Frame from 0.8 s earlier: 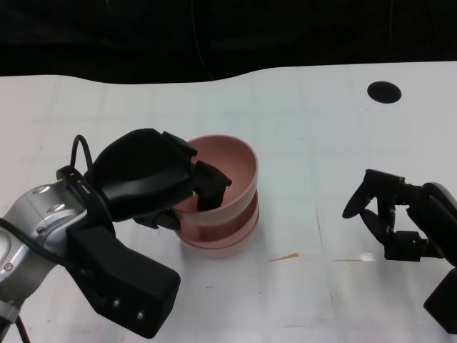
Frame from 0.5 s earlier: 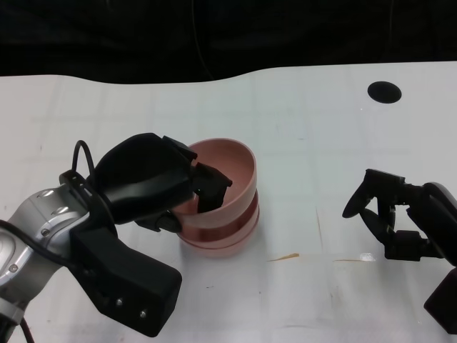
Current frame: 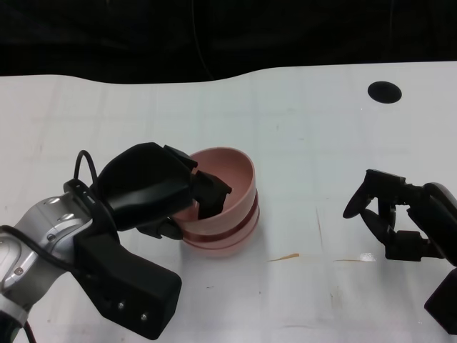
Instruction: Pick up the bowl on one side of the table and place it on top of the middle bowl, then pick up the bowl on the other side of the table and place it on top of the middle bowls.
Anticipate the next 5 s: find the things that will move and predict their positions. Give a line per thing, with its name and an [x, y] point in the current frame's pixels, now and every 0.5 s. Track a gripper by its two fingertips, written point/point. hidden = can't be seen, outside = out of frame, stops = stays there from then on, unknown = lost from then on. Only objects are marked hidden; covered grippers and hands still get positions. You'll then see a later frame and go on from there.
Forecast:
pink bowl: [217, 209] [217, 209] [217, 209] [218, 207] [219, 204] [220, 201] stops
pink bowl: [218, 218] [218, 218] [218, 218] [219, 215] [220, 212] [221, 209] stops
left gripper: [184, 234]/[201, 221] [185, 235]/[202, 222] [186, 239]/[203, 224] [185, 236]/[200, 221] [185, 234]/[199, 218] [189, 235]/[203, 218] [191, 235]/[207, 220] [194, 239]/[214, 223] [204, 246]/[228, 217] [209, 253]/[237, 207] [209, 248]/[237, 192]

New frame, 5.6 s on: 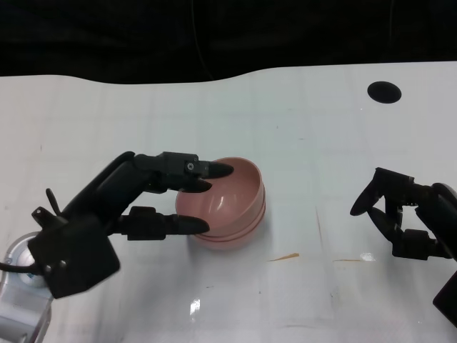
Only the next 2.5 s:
left gripper: [209, 227]/[233, 169] [191, 200]/[213, 157] [161, 194]/[182, 170] [141, 205]/[154, 210] [140, 219]/[149, 225] [136, 226]/[145, 232]

